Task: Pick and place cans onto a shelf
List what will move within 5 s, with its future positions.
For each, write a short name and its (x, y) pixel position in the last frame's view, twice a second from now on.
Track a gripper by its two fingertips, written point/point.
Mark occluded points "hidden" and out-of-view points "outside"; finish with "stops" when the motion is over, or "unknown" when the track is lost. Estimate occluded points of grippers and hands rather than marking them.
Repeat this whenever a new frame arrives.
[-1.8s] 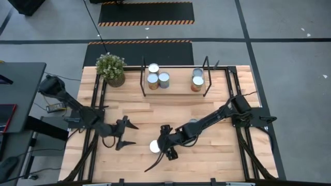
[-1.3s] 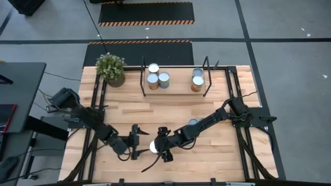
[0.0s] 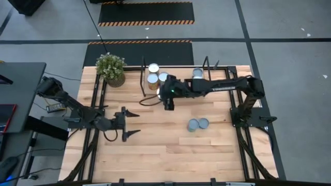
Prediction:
tall can with silver lid and pale label: (162, 97) (164, 88) (164, 83) stops
tall can with dark green label: (164, 80) (164, 78) (164, 74) stops
robot's left gripper: (140, 117)/(141, 130) (136, 112)/(137, 126) (136, 112)/(137, 125) (136, 112)/(137, 125) (136, 112)/(137, 125) (136, 113)/(137, 126) (136, 113)/(137, 126) (136, 113)/(137, 126) (136, 115)/(136, 128) stops
robot's right gripper: (160, 100)/(160, 88) (161, 92)/(162, 81) (162, 86)/(163, 75) (163, 93)/(164, 83) (162, 90)/(164, 80) (162, 88)/(165, 76) (166, 91)/(168, 78) (169, 86)/(172, 73) (171, 92)/(173, 79) (181, 122)/(182, 109) (201, 129)/(200, 115)

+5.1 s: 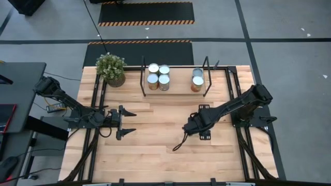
medium can with light green label: hidden hidden (193, 126) hidden hidden (175, 84) stops
robot's right gripper: (203, 129)/(203, 116) (197, 129)/(196, 116) (189, 129)/(187, 117) (185, 123)/(185, 113) (176, 96)/(178, 87) (174, 90)/(175, 81) (174, 88)/(176, 77) (176, 101)/(177, 88) (193, 126)/(191, 114) (201, 128)/(199, 116) (205, 127)/(203, 115)

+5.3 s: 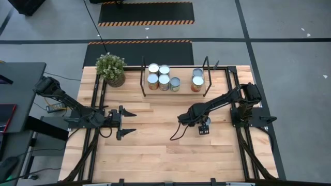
short blue can: (205, 121) (196, 112) hidden hidden hidden (186, 88) stops
robot's left gripper: (137, 116)/(136, 129) (137, 116)/(136, 129) (137, 117)/(136, 130) (137, 116)/(136, 130) (137, 116)/(136, 130) (136, 115)/(136, 129) (132, 111)/(131, 125) (128, 101)/(129, 111) (125, 95)/(126, 98) (124, 91)/(124, 91) (122, 87)/(122, 87)
robot's right gripper: (204, 127)/(203, 116) (194, 117)/(193, 107) (184, 98)/(185, 88) (183, 93)/(184, 84) (183, 91)/(184, 80) (184, 91)/(187, 80) (186, 102)/(190, 90) (192, 104)/(195, 92) (202, 101)/(204, 90) (207, 98)/(209, 88) (211, 93)/(214, 84)

